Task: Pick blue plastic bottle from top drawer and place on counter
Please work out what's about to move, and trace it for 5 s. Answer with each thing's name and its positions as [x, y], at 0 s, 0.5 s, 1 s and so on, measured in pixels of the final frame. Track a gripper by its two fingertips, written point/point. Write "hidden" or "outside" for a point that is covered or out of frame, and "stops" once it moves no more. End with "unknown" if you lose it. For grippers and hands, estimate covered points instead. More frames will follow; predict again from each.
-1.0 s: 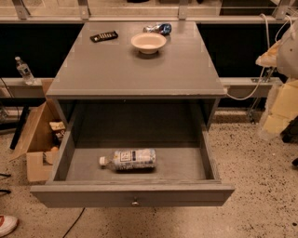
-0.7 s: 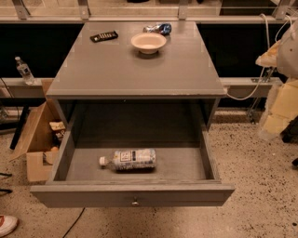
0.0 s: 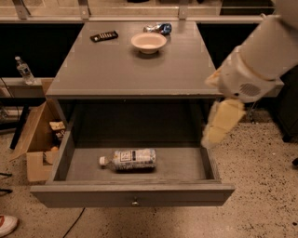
clear plastic bottle with blue-white label: [129, 159] [129, 159] [129, 159] [129, 159] [129, 159] [129, 159] [129, 159] [129, 159] [129, 159] [132, 156] [134, 153]
robot gripper with yellow fingers: [206, 145]/[206, 81] [193, 148]/[194, 88] [177, 152]/[181, 98] [159, 157]/[166, 109] [141, 162]/[151, 121] [136, 164]/[146, 126] [131, 166]/[142, 131] [131, 169]/[140, 136] [130, 171]/[139, 141] [134, 167]/[141, 142] [138, 164]/[144, 143]

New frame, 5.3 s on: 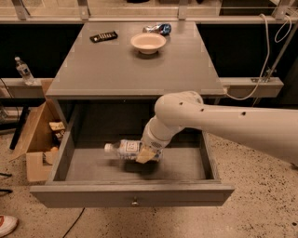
clear plastic bottle with blue-white label: [135, 151] [143, 138] [151, 126] [152, 111] [152, 87] [152, 80] [150, 74] [147, 68] [142, 63] [137, 60] [134, 59]
robot gripper with yellow fingers: [141, 161]/[145, 143] [149, 150]/[153, 129] [158, 139]/[160, 116] [159, 124]/[161, 99] [159, 101]/[162, 74] [158, 94]/[162, 68] [155, 88]/[161, 64] [151, 81]/[158, 59] [145, 75]/[152, 55] [139, 71]/[147, 52] [139, 69]/[148, 46]

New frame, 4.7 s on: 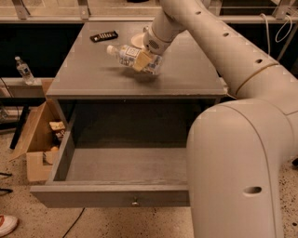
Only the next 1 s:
robot gripper with yellow fingers: [137, 70]/[145, 51] [140, 68]/[149, 44] [143, 67]/[154, 37]

